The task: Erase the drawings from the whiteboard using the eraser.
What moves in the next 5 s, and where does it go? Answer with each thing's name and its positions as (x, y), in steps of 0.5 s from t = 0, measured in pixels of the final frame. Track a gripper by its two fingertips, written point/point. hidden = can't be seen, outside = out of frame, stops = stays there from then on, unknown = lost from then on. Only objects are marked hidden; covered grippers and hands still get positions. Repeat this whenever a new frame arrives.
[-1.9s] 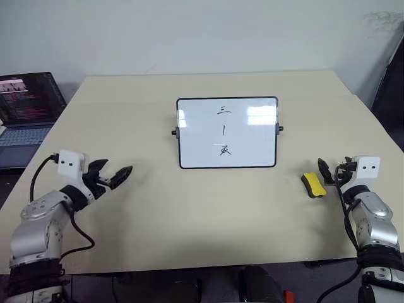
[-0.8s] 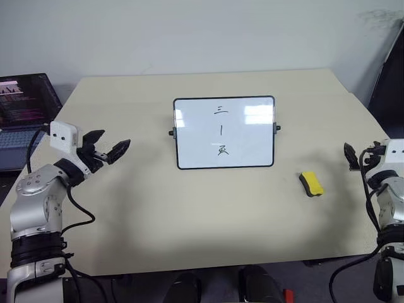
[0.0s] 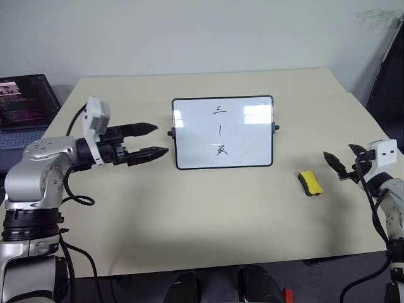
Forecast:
yellow and black eraser: (313, 185) (313, 185) (313, 185) (313, 185) (313, 185) (313, 185) (313, 185) (314, 185) (315, 185) (303, 159) (275, 129)
left gripper: (158, 128)/(169, 150) (165, 142)/(173, 165) (170, 150)/(177, 173) (171, 152)/(179, 178) (176, 155)/(180, 183) (178, 158)/(180, 187) (179, 158)/(182, 188) (179, 158)/(181, 188) (178, 158)/(180, 187) (176, 151)/(183, 179) (178, 138)/(194, 160)
right gripper: (323, 151)/(348, 145) (306, 158)/(328, 151) (292, 178)/(314, 172) (293, 177)/(315, 171) (295, 177)/(319, 173) (296, 181)/(321, 177) (299, 180)/(324, 177) (300, 178)/(324, 175) (304, 178)/(322, 176) (294, 151)/(311, 149) (267, 122)/(283, 118)

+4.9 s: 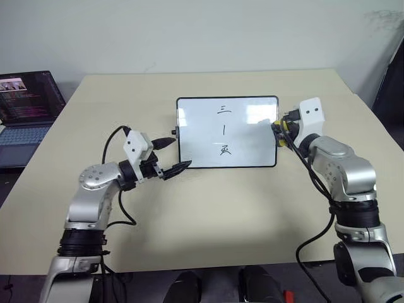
yellow and black eraser: (280, 134) (256, 110) (244, 104) (234, 101) (234, 107) (226, 109) (219, 107) (213, 103) (217, 101) (223, 109) (221, 107)
left gripper: (176, 139)/(192, 161) (184, 137)/(204, 155) (185, 137)/(205, 155) (185, 136)/(205, 154) (185, 135)/(205, 153) (181, 136)/(202, 154) stops
right gripper: (272, 126)/(288, 123) (247, 104)/(263, 100) (236, 98)/(251, 93) (225, 95)/(241, 90) (225, 104)/(240, 97) (217, 107)/(231, 99) (210, 105)/(224, 97) (204, 99)/(218, 92) (207, 97)/(222, 90) (213, 107)/(227, 99) (211, 107)/(225, 98)

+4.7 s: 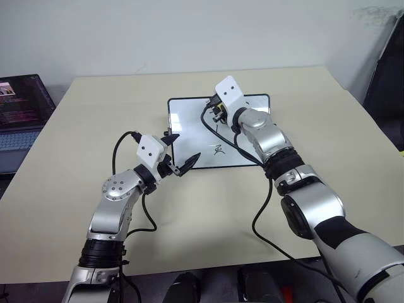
yellow and black eraser: (222, 111) (220, 105) (219, 99) (213, 103) (205, 110) hidden hidden hidden hidden hidden (215, 116)
right gripper: (212, 110)/(226, 102) (211, 104)/(225, 96) (209, 98)/(223, 90) (205, 104)/(217, 93) (199, 115)/(209, 103) (202, 121)/(210, 108) (208, 120)/(216, 108) (218, 121)/(225, 108) (228, 121)/(236, 108) (225, 119)/(232, 107) (212, 118)/(220, 106)

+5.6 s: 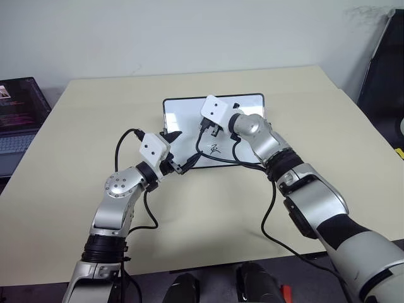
right gripper: (208, 121)/(216, 109) (203, 120)/(211, 107) (209, 120)/(217, 108) (222, 120)/(230, 108) (228, 119)/(235, 106) (220, 116)/(228, 103) (213, 112)/(222, 100) (214, 119)/(223, 106) (214, 126)/(223, 113) (225, 122)/(235, 110) (233, 120)/(246, 110)

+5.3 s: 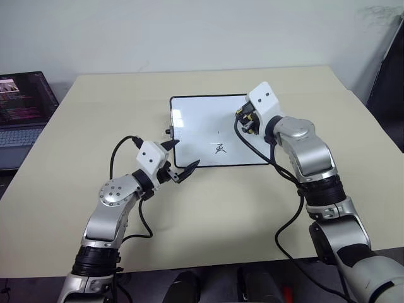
yellow and black eraser: (247, 121) (237, 122) (224, 125) (223, 126) (227, 129) (230, 131) hidden (258, 140) (260, 146) (250, 136) (237, 130)
left gripper: (180, 140)/(200, 160) (179, 139)/(200, 159) (178, 139)/(199, 159) (176, 139)/(197, 158) (175, 137)/(197, 157) (174, 135)/(196, 156) (176, 135)/(197, 156) (173, 139)/(195, 160) (174, 143)/(196, 163) (176, 149)/(197, 169) (176, 154)/(198, 174)
right gripper: (239, 119)/(252, 110) (229, 122)/(241, 112) (216, 126)/(228, 115) (216, 128)/(227, 117) (219, 130)/(230, 119) (222, 132)/(234, 121) (230, 130)/(242, 119) (248, 137)/(262, 129) (251, 142)/(266, 135) (241, 135)/(254, 126) (229, 132)/(241, 122)

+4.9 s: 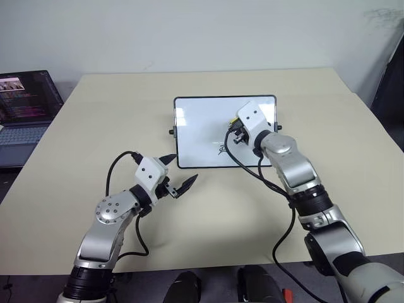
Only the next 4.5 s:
yellow and black eraser: (241, 128) (228, 141) (225, 153) (225, 159) (223, 160) (219, 156) (223, 155) (234, 157) (241, 157) (250, 155)
left gripper: (177, 155)/(198, 174) (173, 155)/(195, 174) (171, 153)/(193, 172) (171, 150)/(193, 169) (172, 147)/(194, 167) (174, 146)/(195, 165) stops
right gripper: (232, 129)/(245, 119) (220, 144)/(231, 132) (219, 156)/(229, 145) (219, 163)/(229, 151) (217, 164)/(227, 152) (212, 160)/(222, 148) (217, 159)/(225, 147) (228, 160)/(237, 148) (235, 161)/(244, 149) (242, 155)/(254, 145)

